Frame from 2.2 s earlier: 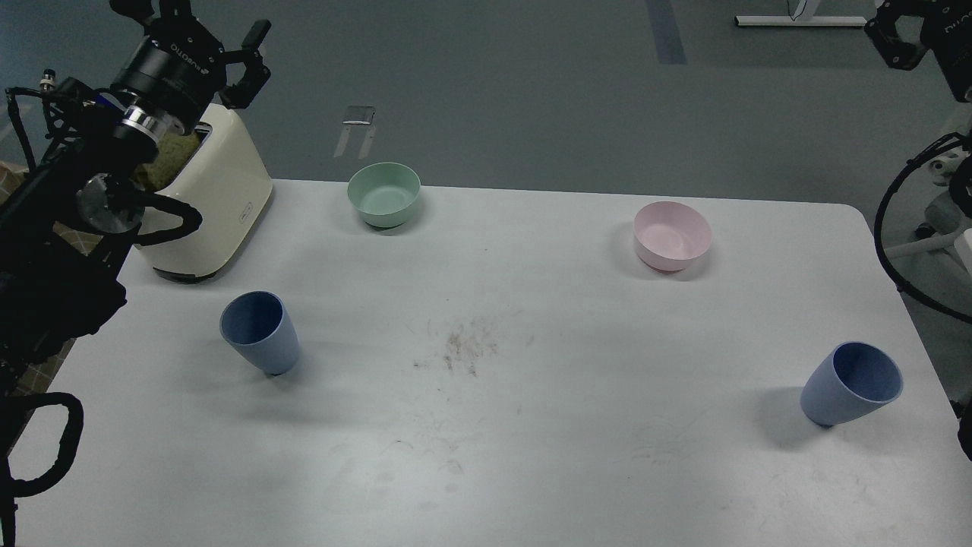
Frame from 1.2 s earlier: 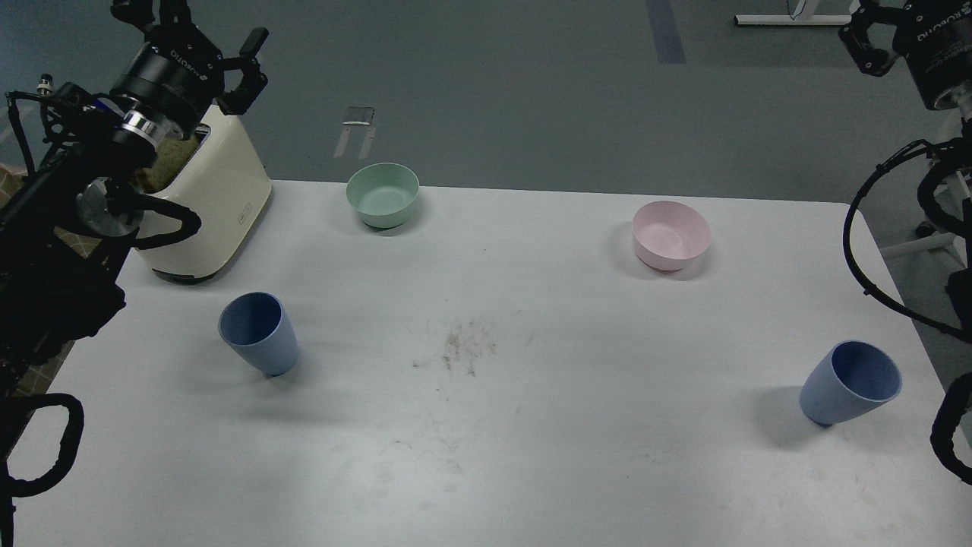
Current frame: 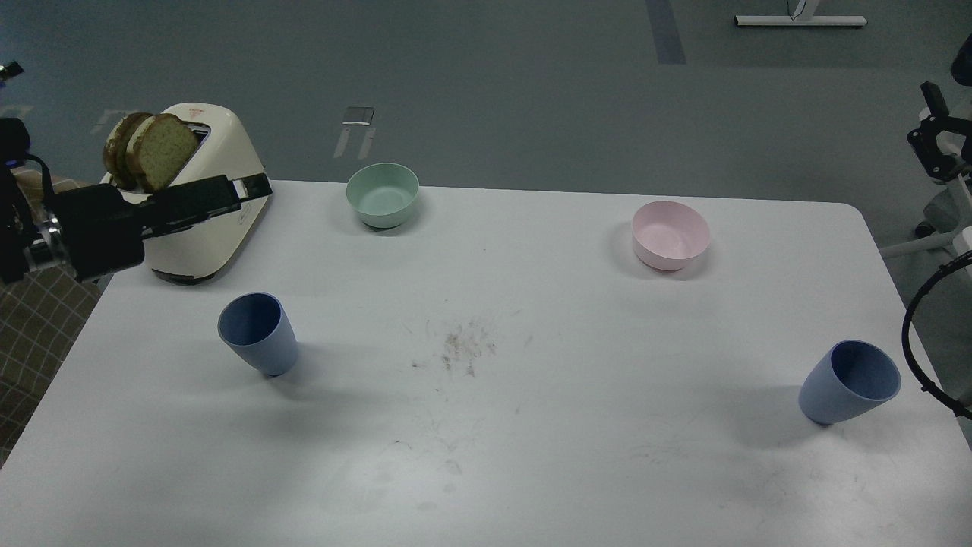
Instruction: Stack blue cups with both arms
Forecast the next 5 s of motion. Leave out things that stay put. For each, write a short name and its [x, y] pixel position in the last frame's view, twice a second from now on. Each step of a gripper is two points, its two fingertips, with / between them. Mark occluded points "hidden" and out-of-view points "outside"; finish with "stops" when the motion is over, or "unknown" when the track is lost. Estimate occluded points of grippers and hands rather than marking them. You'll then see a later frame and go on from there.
blue cup: [260, 333] [260, 333] [260, 333] [311, 288] [379, 227] [461, 267] [486, 322] [483, 332] stops
robot's left gripper: [268, 195]/[240, 207] [254, 285]/[220, 275] [241, 313]/[209, 300] [240, 300]/[240, 300] [357, 190]/[357, 190] [493, 248]/[493, 248] [480, 289]/[480, 289] [480, 298]/[475, 293] [482, 302]/[463, 279] [468, 97]/[444, 121] outside/[306, 26]
robot's right gripper: outside/[938, 77] outside/[946, 70] outside/[944, 70] outside/[945, 71] outside/[970, 104] outside outside outside outside outside outside

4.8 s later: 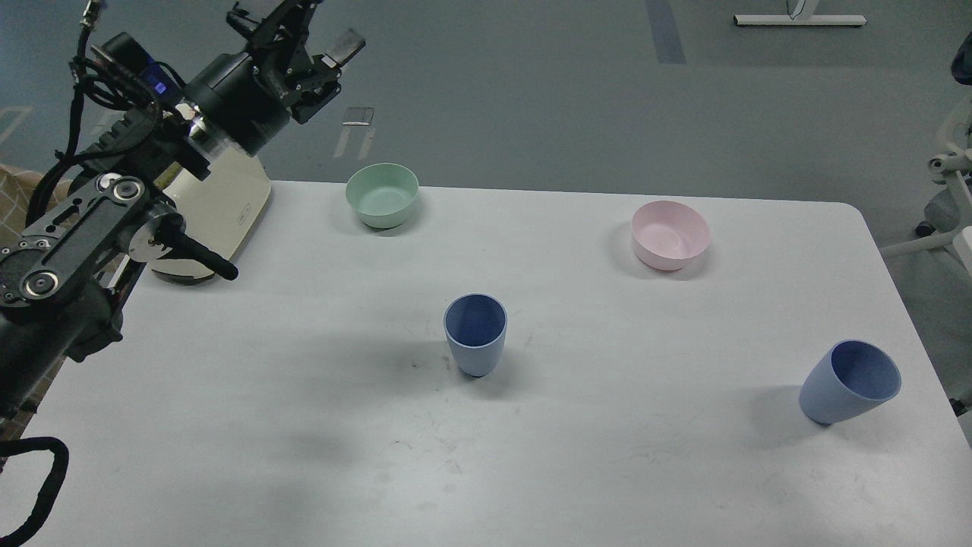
blue cup: [849, 383] [849, 383] [849, 383] [848, 382] [829, 373] [852, 277] [683, 143] [522, 207] [502, 256] [493, 288] [483, 299]
robot's left gripper: outside/[368, 34] outside/[289, 34] outside/[306, 47] [257, 1]/[300, 65] outside/[293, 59] outside/[292, 59] [262, 0]/[302, 66] [283, 11]/[319, 77] [290, 16]/[325, 82] stops
robot's right gripper: outside outside [893, 306]/[943, 331] [871, 340]/[898, 349] [859, 362]/[859, 362] [891, 286]/[891, 286] [722, 116]/[722, 116] [540, 181]/[540, 181] [520, 231]/[520, 231] [508, 265]/[508, 265] [491, 278]/[512, 263]

